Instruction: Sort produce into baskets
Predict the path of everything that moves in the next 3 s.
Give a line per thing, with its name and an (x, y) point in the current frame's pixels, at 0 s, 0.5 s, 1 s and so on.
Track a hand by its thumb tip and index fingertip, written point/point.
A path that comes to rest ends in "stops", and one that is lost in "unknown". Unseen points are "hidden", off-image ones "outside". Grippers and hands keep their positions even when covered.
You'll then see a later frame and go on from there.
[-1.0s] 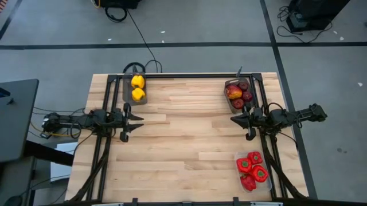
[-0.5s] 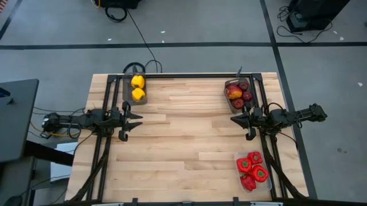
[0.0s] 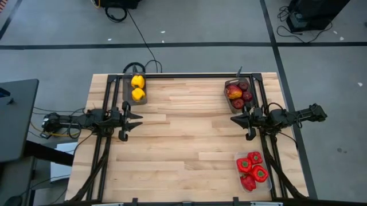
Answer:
human hand: outside outside (0, 203)/(7, 194) (1, 204)/(10, 196) (3, 205)/(13, 200) stops

